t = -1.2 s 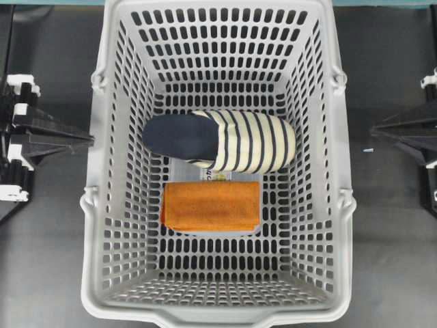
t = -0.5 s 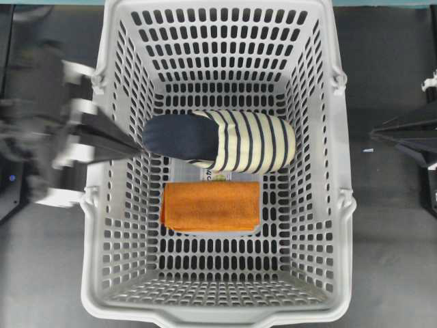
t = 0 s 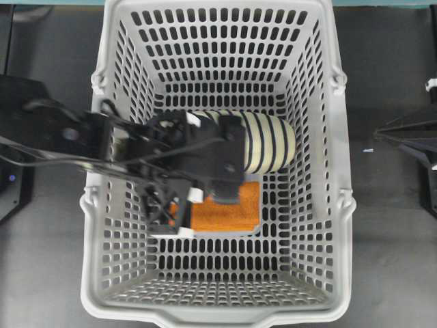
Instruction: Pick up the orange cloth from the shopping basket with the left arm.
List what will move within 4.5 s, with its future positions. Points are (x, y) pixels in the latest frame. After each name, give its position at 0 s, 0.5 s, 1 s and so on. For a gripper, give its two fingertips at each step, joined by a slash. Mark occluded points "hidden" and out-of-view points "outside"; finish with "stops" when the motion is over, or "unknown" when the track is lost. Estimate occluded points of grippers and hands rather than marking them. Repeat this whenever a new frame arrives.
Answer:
orange cloth: (210, 206) (211, 208) (211, 209) (217, 190) (222, 171) (227, 156) (226, 156) (225, 158) (220, 162) (217, 163)
robot's left gripper: (221, 185)/(220, 191) (228, 175)/(229, 226) (222, 184)/(222, 223) (221, 184)/(220, 197) (251, 138)/(249, 156) (255, 138)/(254, 156) (254, 140)/(253, 158) (255, 143)/(255, 161) (248, 147)/(248, 164) (242, 151)/(243, 167)
robot's right gripper: (395, 140)/(394, 130) (395, 140)/(394, 130) (395, 141)/(394, 130) (397, 141)/(396, 130) (401, 140)/(400, 129) (404, 139)/(403, 129) stops

